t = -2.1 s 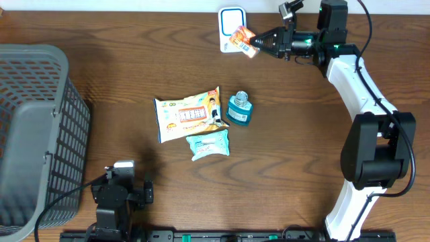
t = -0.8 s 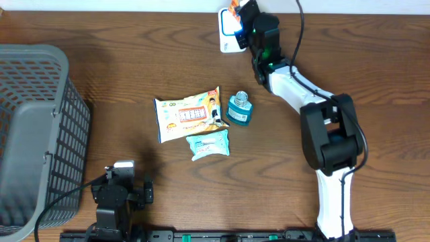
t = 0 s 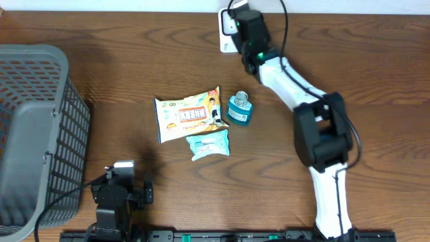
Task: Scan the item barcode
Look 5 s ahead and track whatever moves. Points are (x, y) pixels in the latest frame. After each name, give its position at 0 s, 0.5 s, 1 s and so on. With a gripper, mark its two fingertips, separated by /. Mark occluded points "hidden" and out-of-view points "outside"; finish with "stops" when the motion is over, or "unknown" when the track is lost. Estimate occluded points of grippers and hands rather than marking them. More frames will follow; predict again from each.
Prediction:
small orange tissue pack: hidden hidden (417, 110) (422, 145) (424, 167) (424, 167) (424, 167) (425, 166) (426, 166) hidden hidden
robot's right gripper: (252, 24)/(252, 24) (365, 31)/(365, 31) (425, 108)/(425, 108) (427, 83)/outside outside (394, 110)/(394, 110) (359, 151)/(359, 151) (354, 170)/(354, 170) (369, 173)/(369, 173) (398, 199)/(398, 199) (403, 200)/(403, 200)

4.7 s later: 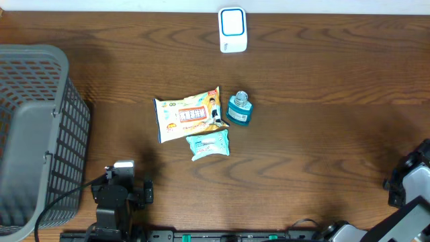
robot's right gripper: (404, 200)/(404, 200) (410, 198)/(410, 198) (428, 184)/(428, 184) outside (405, 79)/(404, 87) (297, 59)/(295, 50) (279, 66)/(273, 45) (271, 52)/(258, 27) (208, 66)/(236, 44) (217, 91)/(239, 64) (212, 93)/(236, 68)

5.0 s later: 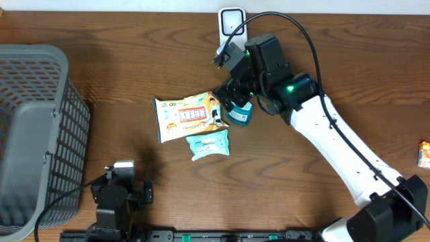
teal mouthwash bottle: (239, 110) (239, 110) (239, 110) (239, 110) (239, 110) (239, 110) (239, 110) (240, 109) (238, 113) (244, 115) (249, 115)
robot's right gripper: (212, 93)/(236, 68) (212, 91)/(238, 68) (211, 95)/(234, 73) (218, 108)/(240, 85) (223, 109)/(246, 87) (226, 111)/(244, 93) (230, 108)/(242, 96) (233, 106)/(241, 98) (230, 108)/(237, 102) (238, 114)/(246, 110) (257, 102)/(261, 101)

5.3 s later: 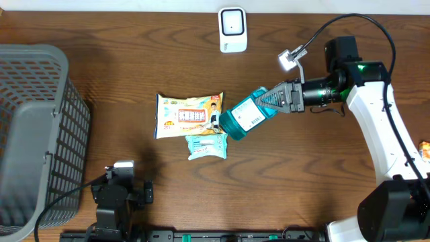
teal mouthwash bottle: (249, 114) (249, 126) (250, 127) (260, 120) (271, 111) (284, 98) (286, 93) (277, 96) stops
robot's right gripper: (257, 101)/(259, 99) (255, 112)/(255, 111) (255, 111)/(255, 110) (257, 106)/(261, 105) (270, 98)/(278, 99) (284, 81)/(294, 81) (283, 78)/(294, 77) (272, 80)/(282, 78) (262, 81)/(293, 76) (266, 78)/(294, 80) (275, 76)/(291, 78)

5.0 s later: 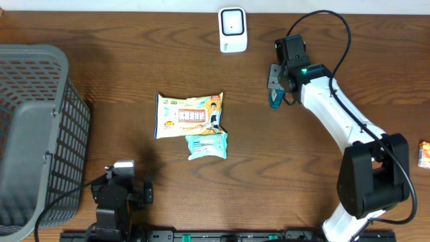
teal mouthwash bottle: (277, 93) (277, 92) (255, 105) (248, 111) (264, 98) (270, 72) (259, 45) (248, 18) (241, 20) (233, 22) (244, 24)
robot's right gripper: (275, 76)/(291, 78) (275, 76)/(285, 77) (259, 85)/(268, 82) (238, 101)/(242, 98) (262, 80)/(271, 76) (269, 56)/(279, 53) (250, 22)/(259, 17) (232, 2)/outside (224, 14)/(229, 9) (218, 17)/(221, 11) (222, 22)/(225, 16)

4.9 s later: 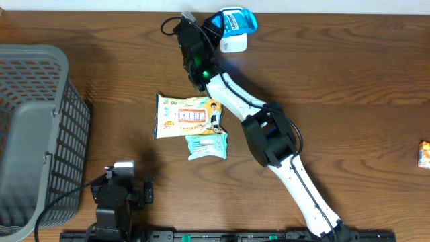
teal mouthwash bottle: (234, 22) (282, 31) hidden (427, 122) (429, 113) (429, 117) (429, 122) stops
robot's right gripper: (219, 20)/(222, 14) (276, 23)/(281, 17) (362, 56)/(372, 54) (429, 85)/outside outside (426, 81)/outside (368, 34)/(381, 54) (219, 77)/(239, 70) (187, 119)/(193, 92) (194, 125)/(196, 107) (194, 121)/(194, 121)

